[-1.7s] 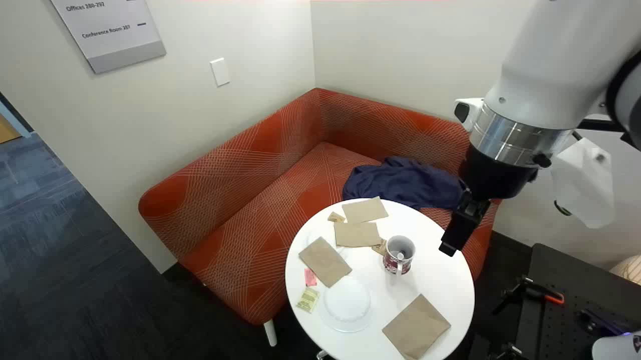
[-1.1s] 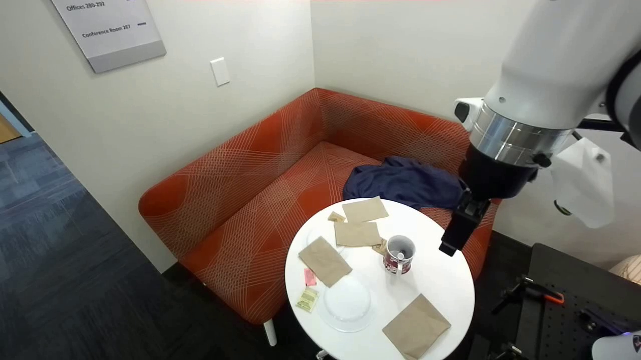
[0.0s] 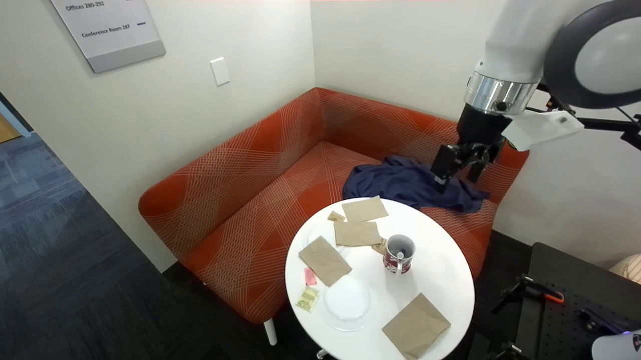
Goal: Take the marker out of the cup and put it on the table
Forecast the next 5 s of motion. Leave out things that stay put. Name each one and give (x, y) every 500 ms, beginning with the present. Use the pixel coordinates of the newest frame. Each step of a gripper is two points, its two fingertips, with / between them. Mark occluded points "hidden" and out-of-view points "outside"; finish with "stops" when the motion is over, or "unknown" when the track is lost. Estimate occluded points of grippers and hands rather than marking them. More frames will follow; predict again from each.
gripper: (468, 181)/(439, 191) (466, 191)/(433, 195) (459, 203)/(425, 203) (453, 207)/(420, 203) (449, 211)/(417, 207) (449, 211)/(417, 207) (450, 213)/(419, 208) (450, 221)/(419, 215) (438, 225)/(410, 219) (422, 228)/(399, 222) (411, 234)/(393, 230)

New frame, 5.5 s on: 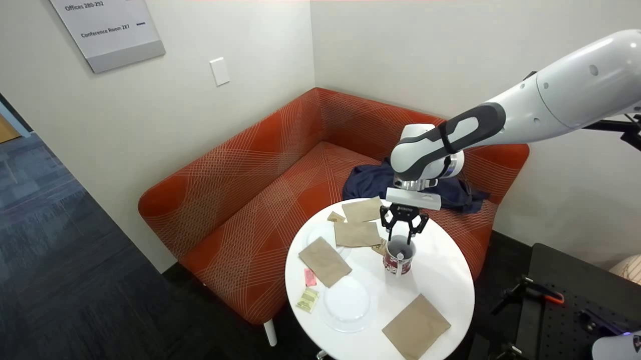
purple-capped marker: (399, 260) (399, 260) (399, 260) (399, 260) (399, 260) (399, 260) (399, 260) (399, 260) (400, 259) (403, 241) (410, 222)
gripper: (408, 242)/(390, 239) (403, 247)/(388, 244) (403, 247)/(388, 244) (406, 246)/(391, 243) (409, 246)/(394, 243) (407, 249)/(393, 247) (409, 252)/(394, 249) (408, 256)/(397, 254) (405, 255)/(399, 254) (406, 243)/(400, 241) (411, 226)/(405, 225)

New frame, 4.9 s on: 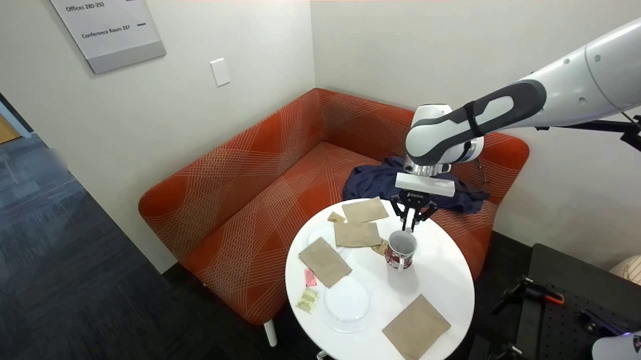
purple-capped marker: (409, 225) (412, 212) (409, 202) (404, 197) (400, 201) (399, 209) (398, 216) (399, 223) (403, 229) stops
gripper: (410, 230)/(404, 229) (413, 216)/(406, 215) (410, 205)/(404, 203) (406, 199)/(401, 197) (400, 205)/(396, 202) (401, 215)/(397, 213) (398, 220)/(394, 218) (397, 223)/(390, 219) (398, 221)/(382, 209) (400, 202)/(382, 189) (413, 192)/(391, 179)

